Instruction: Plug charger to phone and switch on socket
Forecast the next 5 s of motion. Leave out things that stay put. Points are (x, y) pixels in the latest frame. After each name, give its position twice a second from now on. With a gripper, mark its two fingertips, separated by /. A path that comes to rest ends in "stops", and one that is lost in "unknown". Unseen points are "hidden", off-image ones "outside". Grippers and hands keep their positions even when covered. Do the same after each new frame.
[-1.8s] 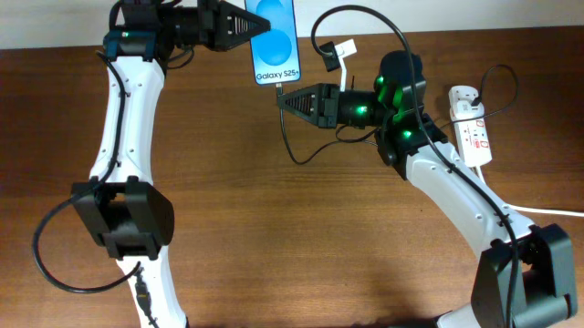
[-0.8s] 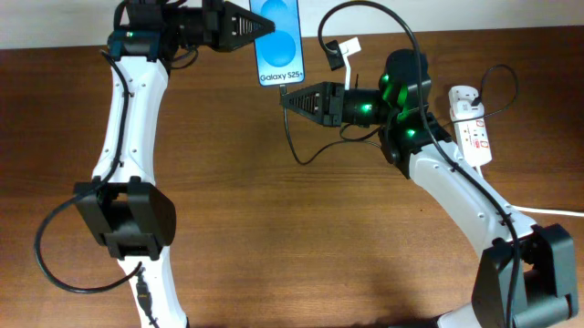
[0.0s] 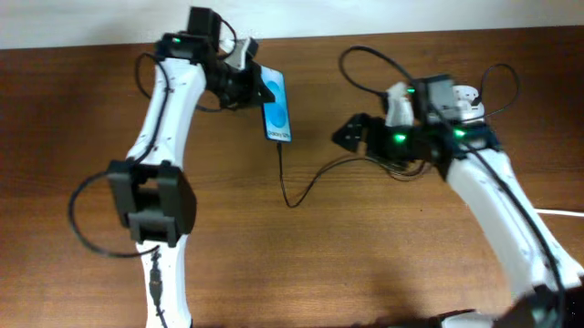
blue-screen Galaxy phone: (276, 103) (267, 123) (301, 147) (297, 148) stops
black charger cable: (394, 165) (392, 168) (400, 178) stops
robot's left gripper: (273, 98)/(273, 98) (265, 123)/(266, 122) (301, 140)/(303, 139) (258, 138)/(292, 133) (206, 62)/(251, 62) stops
robot's right gripper: (337, 138)/(369, 152) (351, 152)/(386, 162) (352, 152)/(387, 162) (373, 150)/(411, 164) (490, 120)/(523, 149) (487, 123)/(520, 147) (480, 122)/(510, 147) (477, 123)/(508, 148) (479, 122)/(510, 146) (477, 123)/(507, 147) (472, 116)/(503, 141)

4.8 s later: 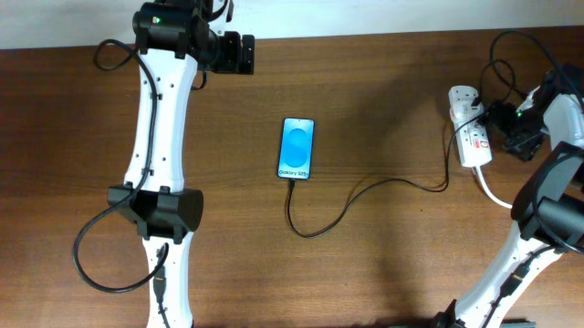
robot's right gripper: (474, 126)/(504, 150) (499, 115)/(540, 144) (467, 183)/(508, 214) (427, 175)/(474, 182) (422, 204)/(473, 200) (408, 198)/(456, 188) (408, 198)/(455, 193) (411, 198)/(460, 193) stops

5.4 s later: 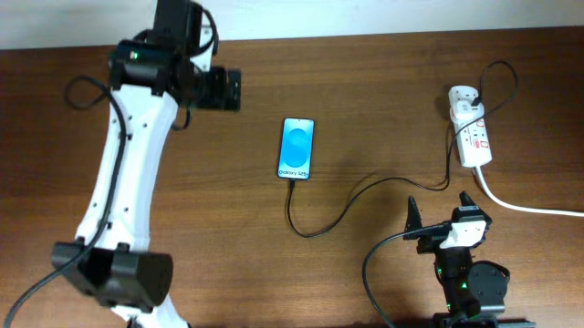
robot's left gripper: (186, 92)/(235, 93) (143, 157)/(197, 155) (149, 204)/(200, 201) (150, 206)/(201, 204) (159, 201)/(209, 202) (162, 194)/(211, 196) (151, 196)/(200, 195) (140, 202)/(190, 198) (146, 211)/(195, 207) stops

